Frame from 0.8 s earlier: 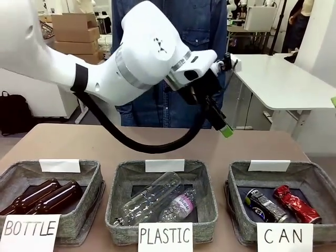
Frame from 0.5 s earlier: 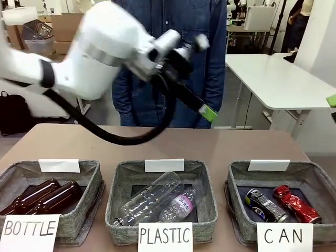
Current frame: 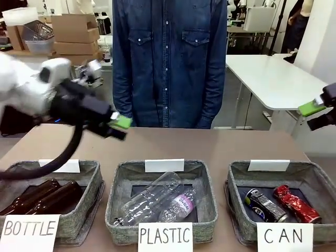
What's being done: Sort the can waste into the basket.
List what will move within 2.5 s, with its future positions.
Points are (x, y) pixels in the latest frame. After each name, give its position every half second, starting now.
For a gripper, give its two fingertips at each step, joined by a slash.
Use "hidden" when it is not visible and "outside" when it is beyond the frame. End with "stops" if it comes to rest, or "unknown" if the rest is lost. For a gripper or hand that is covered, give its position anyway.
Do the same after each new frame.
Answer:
robot's left gripper: (130, 125)/(127, 136) (127, 126)/(124, 137) (127, 126)/(124, 137) (127, 126)/(124, 137) (116, 128)/(113, 143) (87, 70)/(89, 96)
robot's right gripper: (307, 127)/(299, 111) (279, 124)/(269, 98) (269, 126)/(257, 98) (261, 129)/(252, 99) (252, 136)/(244, 107) (252, 137)/(244, 108)

